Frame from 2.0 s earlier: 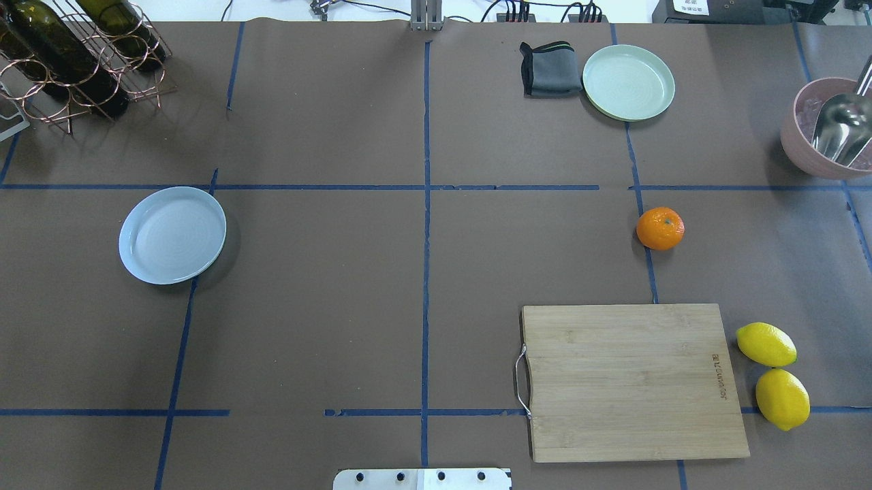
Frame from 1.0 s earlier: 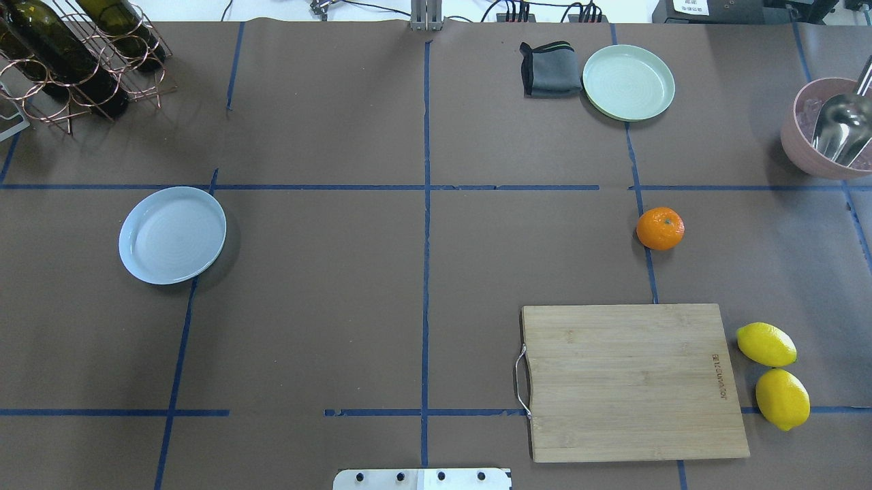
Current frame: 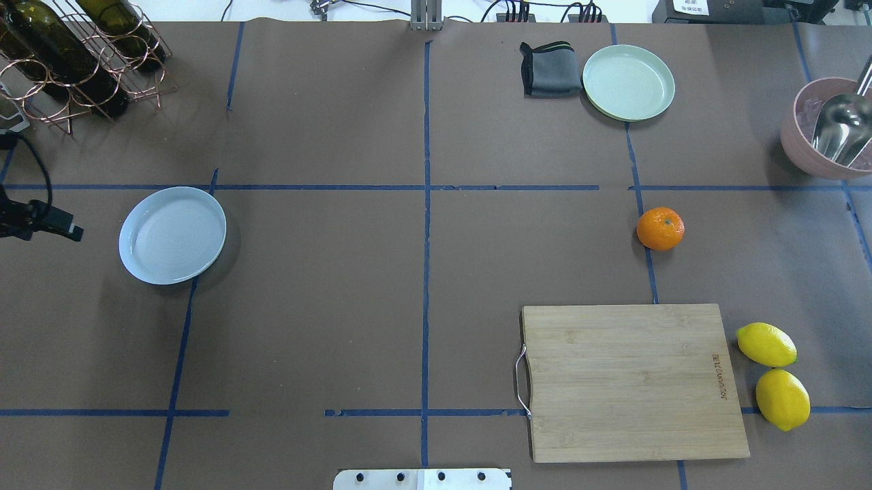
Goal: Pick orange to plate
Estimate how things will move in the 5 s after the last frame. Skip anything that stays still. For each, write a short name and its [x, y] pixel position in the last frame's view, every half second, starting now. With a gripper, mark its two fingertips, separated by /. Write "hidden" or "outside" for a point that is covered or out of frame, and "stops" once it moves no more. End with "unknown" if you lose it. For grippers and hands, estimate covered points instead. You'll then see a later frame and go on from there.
light blue plate: [173, 235] [173, 235] [174, 235] [213, 227] [300, 207] [414, 245] [443, 261] [439, 260] [430, 259] stops
robot's left gripper: [33, 236]/[79, 237] [90, 250]/[132, 248] [108, 252]/[146, 250] [141, 249]/[143, 249] [248, 219]/[250, 218] [370, 255]/[371, 254] [393, 270]/[394, 270] [389, 269]/[391, 269] [378, 268]/[380, 267] [359, 262]/[393, 252] [352, 259]/[393, 247]
robot's right gripper: outside outside outside outside outside outside [856, 200]/outside [809, 189]/[850, 177] [770, 189]/[814, 179] [695, 204]/[742, 200] [659, 216]/[708, 216]

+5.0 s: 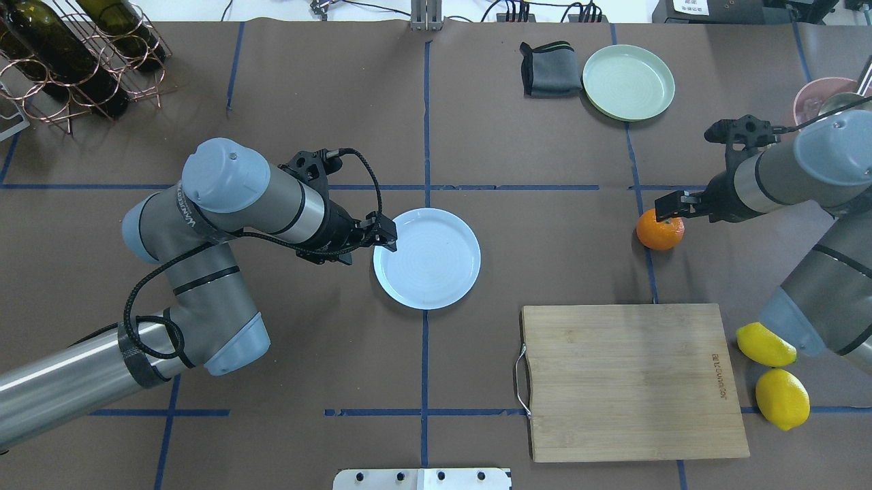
orange: [659, 229] [659, 229] [659, 229] [659, 229] [659, 229] [598, 227] [512, 225] [438, 225] [435, 236] [432, 247] [430, 250]
robot's left gripper: [352, 259]/[393, 247] [352, 257]/[393, 245] [351, 257]/[392, 245] [351, 257]/[393, 245] [353, 255]/[395, 243] [344, 237]/[387, 223] [241, 202]/[282, 189] [185, 196]/[225, 188] stops
robot's right gripper: [659, 216]/[708, 216] [647, 226]/[696, 226] [641, 231]/[690, 230] [634, 226]/[681, 225] [636, 226]/[680, 225] [620, 214]/[660, 215] [508, 202]/[548, 214] [419, 211]/[458, 226] [415, 232]/[454, 244] [415, 238]/[453, 250] [413, 241]/[452, 253]

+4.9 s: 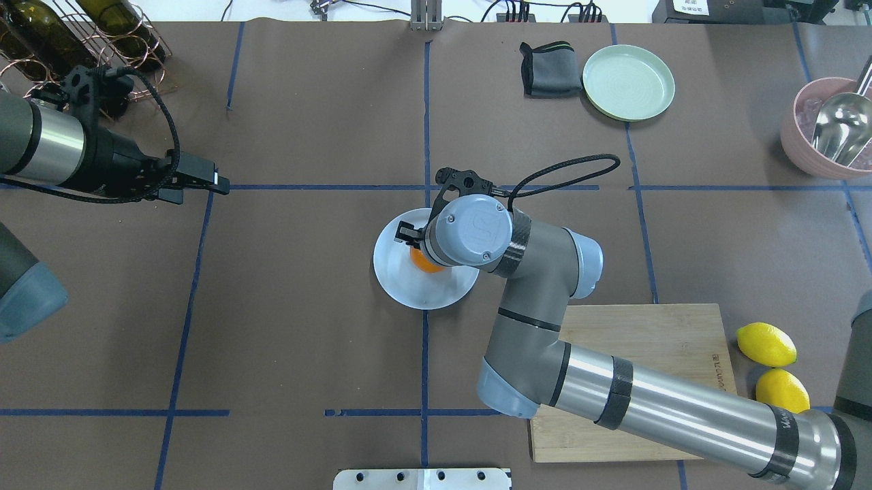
robot's left gripper: [185, 197]/[227, 189] [185, 196]/[228, 188] [180, 197]/[223, 188] [132, 197]/[174, 202] outside outside outside outside outside outside outside
robot's right gripper: [414, 241]/[452, 253] [407, 240]/[454, 254] [429, 228]/[478, 244] [555, 175]/[605, 195] [763, 148]/[817, 151] outside outside outside stops

